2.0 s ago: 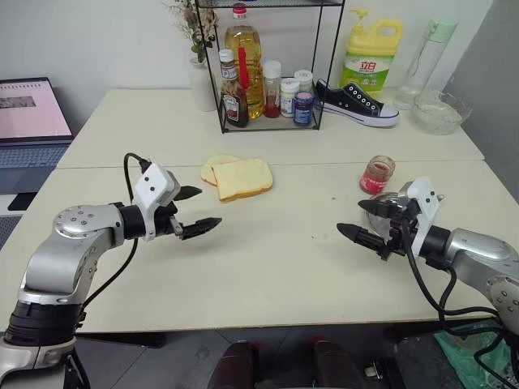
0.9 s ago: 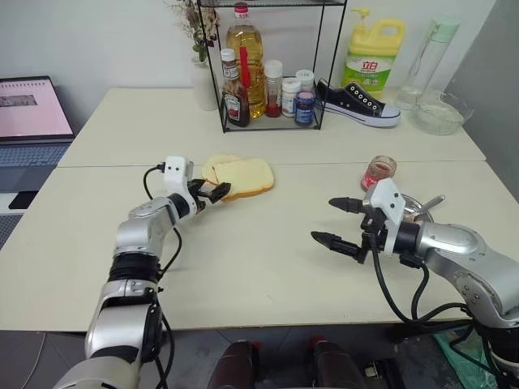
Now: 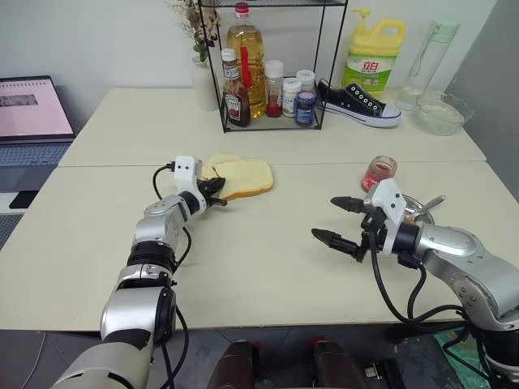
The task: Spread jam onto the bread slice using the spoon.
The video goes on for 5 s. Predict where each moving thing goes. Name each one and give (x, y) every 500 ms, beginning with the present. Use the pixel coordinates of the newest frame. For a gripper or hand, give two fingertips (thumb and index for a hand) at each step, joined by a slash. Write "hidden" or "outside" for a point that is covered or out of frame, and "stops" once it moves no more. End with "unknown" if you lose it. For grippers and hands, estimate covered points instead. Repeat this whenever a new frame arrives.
bread slice: (242, 178) (261, 181) (284, 221) (285, 253) (289, 238) (290, 238) (288, 239) stops
left gripper: (225, 180)/(225, 178) (244, 171)/(246, 172) (274, 197)/(276, 202) (283, 223)/(284, 230) (288, 207)/(289, 218) (298, 135)/(308, 172) (341, 178)/(350, 219) (342, 180)/(354, 219) (341, 182)/(354, 220) (340, 179)/(353, 219) (338, 177)/(352, 216)
right gripper: (330, 200)/(311, 230) (343, 201)/(324, 232) (355, 214)/(338, 248) (351, 227)/(335, 264) (353, 226)/(336, 261) (449, 204)/(416, 208) (462, 200)/(461, 205) (440, 195)/(441, 200) (423, 187)/(427, 195) (419, 185)/(423, 193) (421, 186)/(422, 190)

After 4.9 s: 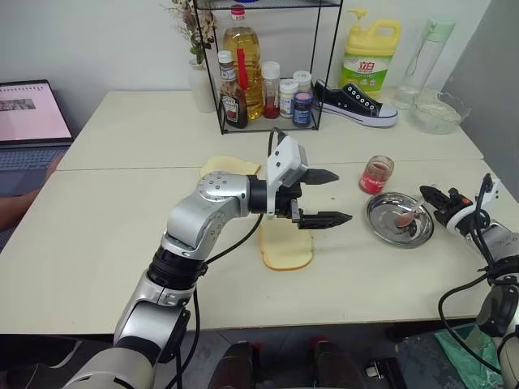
metal spoon: (414, 208) (418, 196) (417, 141) (401, 136) (387, 147) (380, 158) (376, 165) (389, 158) (400, 150) (409, 145) (397, 121)
left gripper: (339, 177)/(353, 217) (334, 173)/(348, 210) (323, 157)/(342, 190) (316, 153)/(337, 184) (313, 153)/(335, 184) (312, 153)/(334, 184) (312, 153)/(335, 184) (312, 152)/(335, 183) (313, 152)/(336, 183) (312, 153)/(335, 183) (286, 178)/(301, 210)
right gripper: (420, 187)/(422, 191) (423, 171)/(424, 175) (423, 111)/(422, 116) (406, 106)/(404, 110) (391, 113)/(389, 117) (385, 124)/(383, 127) (379, 141)/(377, 144) (397, 139)/(395, 143) (415, 123)/(413, 128) (427, 121)/(424, 127) (420, 89)/(417, 95)
human hand on the left: (53, 164)/(62, 155) (23, 156)/(31, 147) (6, 158)/(11, 156) outside outside outside outside outside outside outside outside

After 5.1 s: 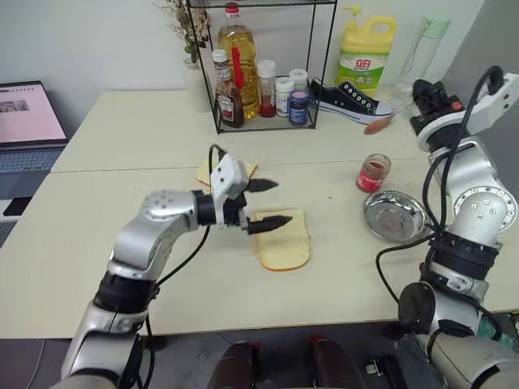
metal spoon: (394, 115) (298, 175) (289, 193) (281, 212) (279, 222) (281, 223) (285, 217) (286, 217) (285, 223) (285, 207) (295, 211)
left gripper: (279, 184)/(293, 217) (239, 224)/(258, 257) (234, 227)/(255, 259) (230, 230)/(251, 261) (229, 229)/(251, 259) (229, 229)/(251, 259) (232, 225)/(254, 256) (233, 225)/(255, 256) (233, 226)/(255, 257) (233, 224)/(255, 254) (234, 221)/(256, 252)
right gripper: (418, 81)/(414, 87) (295, 143)/(294, 148) (280, 167)/(278, 171) (266, 191)/(263, 195) (257, 203)/(255, 208) (254, 205)/(252, 210) (263, 196)/(260, 201) (263, 196)/(261, 201) (264, 205)/(262, 210) (269, 185)/(267, 189) (295, 186)/(294, 190)

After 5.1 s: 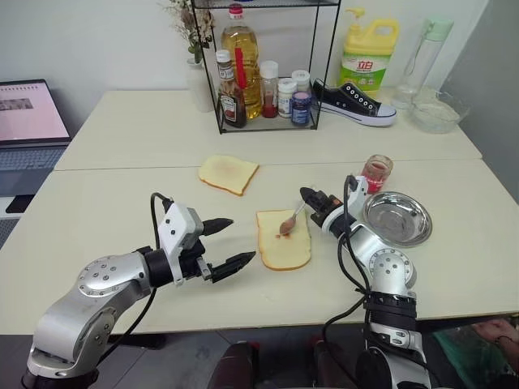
metal spoon: (297, 213) (299, 215) (300, 218) (301, 221) (306, 223) (311, 226) (305, 226) (288, 228) (301, 222) (297, 209) (312, 209)
left gripper: (234, 220)/(256, 252) (236, 220)/(258, 252) (238, 220)/(260, 252) (240, 220)/(261, 252) (240, 220)/(261, 251) (240, 220)/(262, 251) (240, 220)/(262, 251) (240, 221)/(261, 252) (242, 219)/(264, 251) (246, 217)/(266, 249) (247, 214)/(268, 246)
right gripper: (302, 188)/(300, 191) (304, 191)/(302, 194) (304, 195)/(303, 198) (305, 199)/(304, 201) (310, 201)/(309, 204) (316, 204)/(315, 207) (310, 204)/(309, 207) (292, 206)/(291, 208) (306, 200)/(305, 203) (304, 189)/(303, 191) (320, 189)/(320, 191)

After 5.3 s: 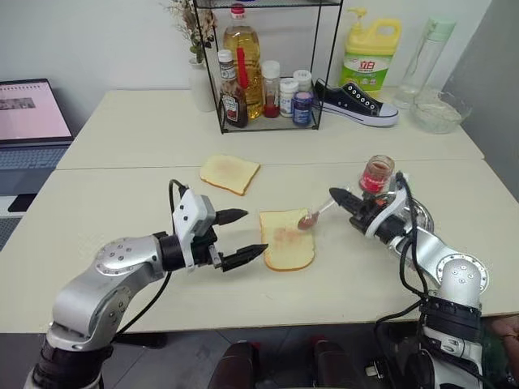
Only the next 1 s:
metal spoon: (322, 209) (388, 200) (425, 205)
left gripper: (248, 212)/(268, 245) (299, 202)/(311, 237) (337, 198)/(344, 235)
right gripper: (330, 189)/(329, 191) (402, 181)/(400, 185) (441, 189)/(440, 193)

